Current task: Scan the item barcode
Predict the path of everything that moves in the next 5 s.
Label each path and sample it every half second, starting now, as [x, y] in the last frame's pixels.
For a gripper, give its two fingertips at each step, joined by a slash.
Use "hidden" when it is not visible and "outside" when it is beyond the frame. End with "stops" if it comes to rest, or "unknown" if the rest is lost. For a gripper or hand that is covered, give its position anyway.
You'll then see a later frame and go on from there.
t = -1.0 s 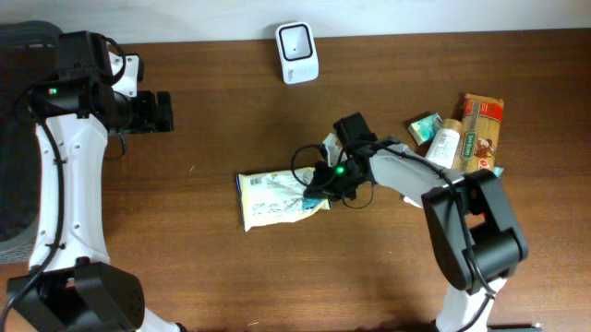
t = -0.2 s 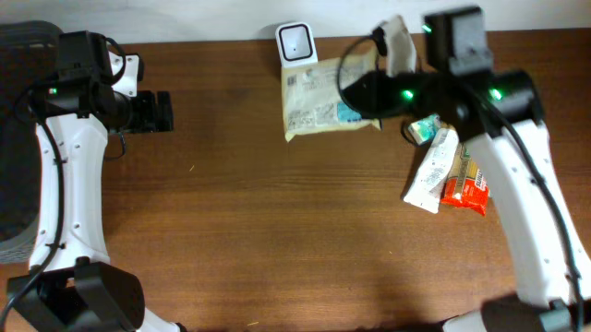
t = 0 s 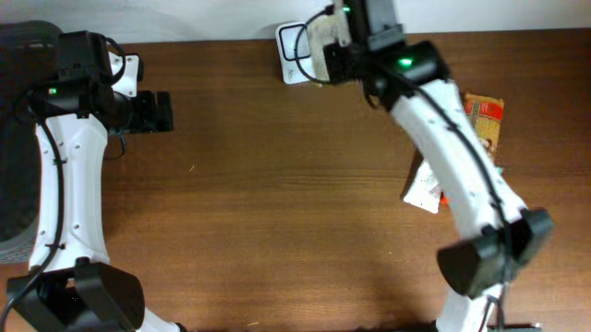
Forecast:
pale yellow-white packet with blue label: [329, 46] [307, 22] [307, 26] [411, 111] [413, 157] [387, 165] stops
left gripper: [166, 94]/[168, 129] [166, 94]/[168, 129] [166, 94]/[168, 129] [166, 94]/[168, 129] [166, 94]/[168, 129] [166, 94]/[168, 129] [166, 94]/[168, 129] [166, 94]/[168, 129] [166, 94]/[168, 129] [152, 89]/[156, 131] [129, 146]/[185, 156]
right gripper: [327, 50]/[330, 59] [316, 24]/[323, 30] [318, 28]/[325, 33] [435, 99]/[436, 106] [470, 101]/[467, 126] [446, 117]/[445, 161] [422, 128]/[478, 123] [400, 190]/[457, 176] [395, 207]/[449, 195] stops

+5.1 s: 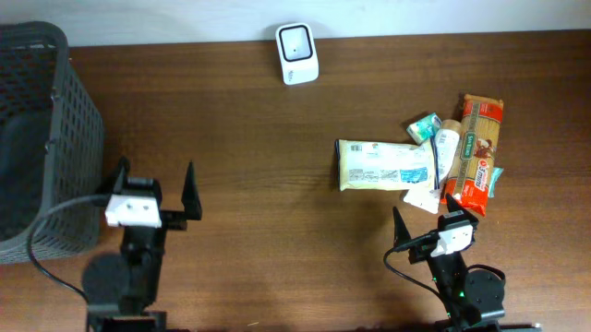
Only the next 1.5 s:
left gripper: [124, 158]/[190, 161] [134, 175]/[197, 179] [144, 191]/[204, 197] [152, 205]/[210, 211]

